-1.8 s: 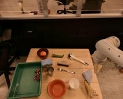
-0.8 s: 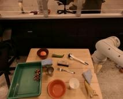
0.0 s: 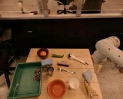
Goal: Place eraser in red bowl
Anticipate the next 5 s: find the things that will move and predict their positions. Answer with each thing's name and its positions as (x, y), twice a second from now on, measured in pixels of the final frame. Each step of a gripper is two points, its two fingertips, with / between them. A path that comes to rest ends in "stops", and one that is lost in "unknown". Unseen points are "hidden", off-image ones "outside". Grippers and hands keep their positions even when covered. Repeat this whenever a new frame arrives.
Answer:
robot's right gripper: (95, 72)/(91, 58) (95, 72)/(91, 58) (94, 71)/(91, 58) (87, 71)/(85, 57) (80, 70)/(79, 57) (79, 70)/(78, 57) (78, 71)/(78, 58) (73, 73)/(74, 61) (71, 72)/(73, 60) (68, 70)/(69, 60) (67, 69)/(68, 59)

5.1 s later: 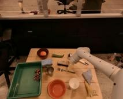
whiteboard eraser: (63, 64) (63, 64) (63, 64) (63, 64) (63, 64) (63, 64) (63, 64) (63, 64) (63, 63) (63, 60) (62, 60)
robot's right gripper: (67, 69)/(68, 59) (66, 69)/(67, 59) (65, 69)/(66, 59) (65, 69)/(66, 59) (65, 69)/(66, 59) (65, 67)/(66, 61) (66, 64)/(66, 64) (66, 64)/(66, 64) (66, 63)/(66, 62) (66, 60)/(66, 60) (66, 59)/(66, 58)

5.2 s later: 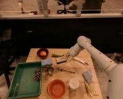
whiteboard eraser: (61, 60) (59, 63) (58, 67) (58, 68) (56, 70) (55, 75) (55, 81) (57, 83) (58, 86) (57, 87) (57, 88)
robot's right gripper: (65, 59)/(65, 59) (63, 62)/(62, 61) (61, 65)/(61, 64) (61, 65)/(61, 64) (60, 66)/(60, 66) (56, 72)/(55, 71) (57, 76)/(56, 75) (59, 78)/(58, 78) (60, 80)/(59, 80) (59, 82)/(58, 82) (60, 83)/(57, 82)

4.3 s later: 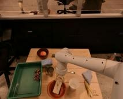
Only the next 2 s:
robot's right gripper: (60, 81)/(59, 81) (59, 83)/(58, 82) (62, 84)/(54, 82) (65, 84)/(51, 81) (65, 84)/(51, 81)

